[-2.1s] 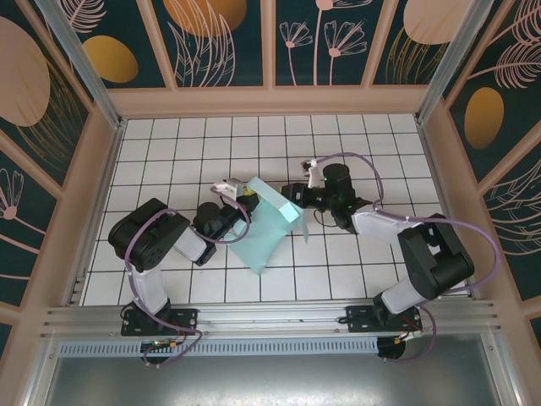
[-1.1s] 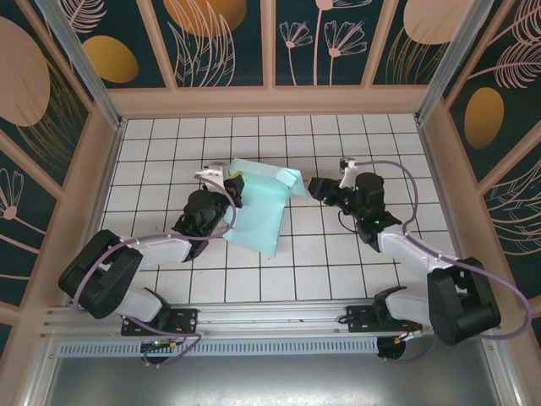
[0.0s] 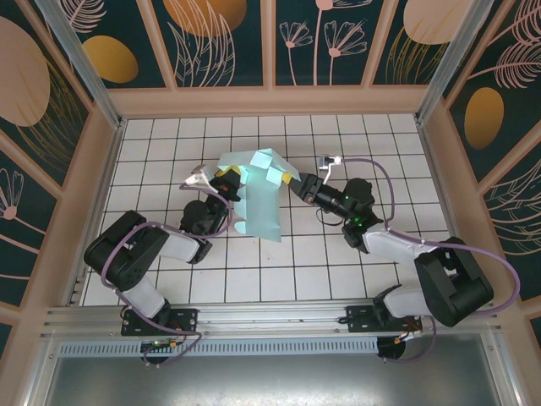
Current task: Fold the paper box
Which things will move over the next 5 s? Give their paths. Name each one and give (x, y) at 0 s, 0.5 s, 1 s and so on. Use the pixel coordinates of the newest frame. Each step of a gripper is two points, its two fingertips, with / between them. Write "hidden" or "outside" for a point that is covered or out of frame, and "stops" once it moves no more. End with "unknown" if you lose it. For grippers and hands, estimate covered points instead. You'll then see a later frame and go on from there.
robot's left gripper: (234, 165)/(234, 165) (234, 166)/(234, 166) (232, 168)/(233, 168) (225, 169)/(225, 169) (222, 167)/(223, 167) (224, 172)/(224, 172) (224, 173)/(224, 173) (222, 173)/(223, 173) (217, 172)/(218, 172) stops
robot's right gripper: (284, 176)/(286, 177) (276, 179)/(279, 181) (277, 181)/(281, 183) (279, 178)/(285, 177) (266, 175)/(273, 172) (281, 170)/(289, 164) (263, 162)/(272, 158) (255, 155)/(265, 152) (258, 155)/(267, 156) (253, 154)/(261, 156) (254, 154)/(256, 154)

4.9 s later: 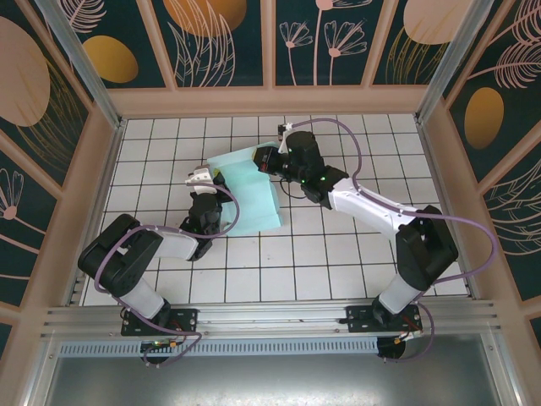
mint paper box: (246, 188) (247, 193) (252, 192) (251, 192) (250, 192) (250, 193) (250, 193) (253, 193) stops
robot's left gripper: (214, 171)/(215, 171) (218, 171)/(218, 171) (226, 169)/(226, 169) (225, 169)/(225, 169) (224, 166)/(225, 166) (225, 166)/(225, 166) (226, 169)/(227, 169) (227, 168)/(228, 168) stops
robot's right gripper: (255, 154)/(255, 154) (263, 151)/(274, 151) (276, 157)/(286, 157) (262, 169)/(271, 167) (310, 158)/(319, 159) (279, 175)/(288, 173) (273, 181)/(283, 176) (287, 168)/(297, 165) (290, 168)/(300, 165) (286, 172)/(295, 169) (290, 169)/(299, 166)

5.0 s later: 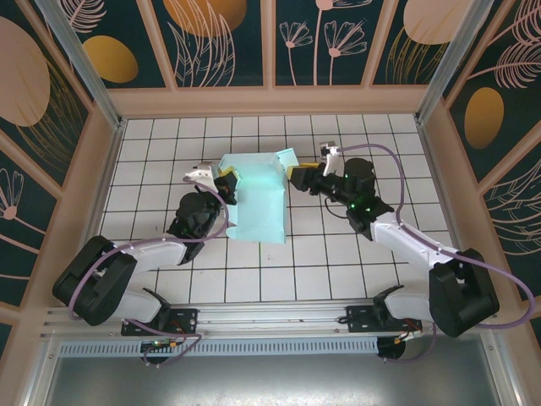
robot's left gripper: (231, 168)/(231, 168) (231, 168)/(232, 168) (232, 168)/(233, 168) (241, 170)/(242, 170) (247, 167)/(247, 167) (246, 166)/(247, 166) (243, 166)/(244, 166) (243, 165)/(244, 166) (240, 165)/(241, 165) stops
robot's right gripper: (290, 168)/(299, 166) (296, 169)/(303, 163) (292, 175)/(300, 169) (305, 162)/(315, 159) (304, 172)/(310, 164) (283, 184)/(287, 176) (292, 173)/(301, 164) (282, 178)/(287, 172) (277, 174)/(287, 166) (282, 169)/(295, 159) (272, 172)/(279, 167)

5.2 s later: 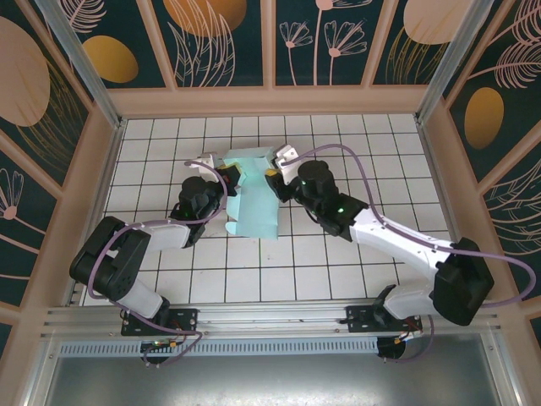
mint paper box: (254, 191) (259, 189) (265, 187) (280, 183) (285, 190) (278, 200) (270, 202) (270, 197) (273, 197) (280, 202) (289, 217)
robot's left gripper: (236, 164)/(237, 164) (235, 166)/(236, 166) (235, 165)/(242, 165) (218, 152)/(236, 155) (203, 163)/(217, 159) (247, 159)/(256, 160) (254, 161)/(261, 162) (248, 161)/(255, 161) (252, 163)/(258, 163) (249, 162)/(258, 162) (220, 169)/(233, 167)
robot's right gripper: (269, 171)/(277, 165) (278, 164)/(281, 162) (282, 157)/(282, 157) (300, 154)/(300, 154) (308, 157)/(308, 157) (288, 171)/(288, 171) (277, 169)/(277, 169) (271, 166)/(271, 166) (273, 168)/(275, 167) (275, 167)/(275, 167) (301, 192)/(301, 192)

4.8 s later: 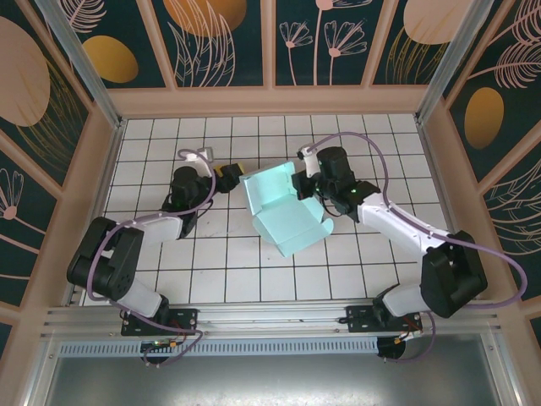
mint paper box: (286, 209) (292, 224) (290, 223) (290, 223) (290, 219) (287, 211) (295, 210) (297, 222) (297, 221) (297, 215) (295, 214)
robot's left gripper: (229, 166)/(241, 165) (220, 168)/(233, 167) (220, 168)/(233, 167) (219, 168)/(233, 167) (211, 168)/(225, 165) (241, 173)/(251, 173) (222, 176)/(236, 174) (222, 176)/(236, 174) (222, 176)/(236, 174) (222, 176)/(236, 174) (252, 178)/(262, 180)
robot's right gripper: (294, 177)/(294, 177) (305, 208)/(305, 208) (302, 212)/(306, 210) (302, 210)/(302, 210) (298, 185)/(298, 185) (292, 173)/(292, 173) (308, 194)/(308, 194) (310, 211)/(315, 210) (310, 213)/(314, 213) (307, 189)/(308, 189) (294, 179)/(295, 179)

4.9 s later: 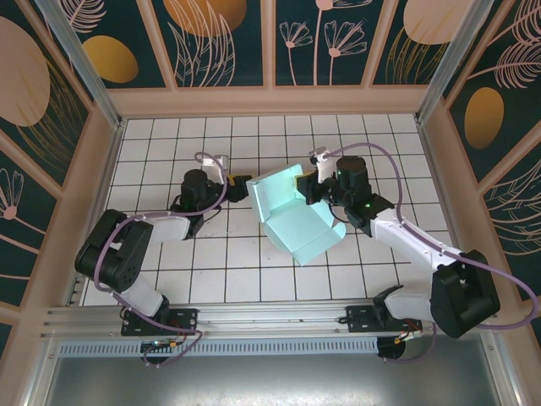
mint paper box: (296, 214) (293, 214) (290, 213) (293, 210) (291, 208) (297, 200) (301, 199) (302, 200) (303, 200) (301, 201) (295, 201)
robot's left gripper: (244, 177)/(254, 177) (267, 174)/(275, 178) (265, 175)/(274, 177) (272, 179)/(280, 182) (270, 178)/(279, 180) (240, 172)/(254, 173) (251, 175)/(262, 178) (261, 176)/(270, 178) (264, 176)/(273, 180) (272, 177)/(277, 179) (269, 181)/(275, 182)
robot's right gripper: (296, 178)/(297, 178) (290, 180)/(290, 180) (285, 177)/(286, 177) (293, 173)/(294, 173) (290, 170)/(291, 170) (310, 164)/(310, 164) (316, 165)/(317, 165) (321, 166)/(322, 166) (320, 167)/(321, 167) (321, 168)/(322, 168) (315, 169)/(316, 169)

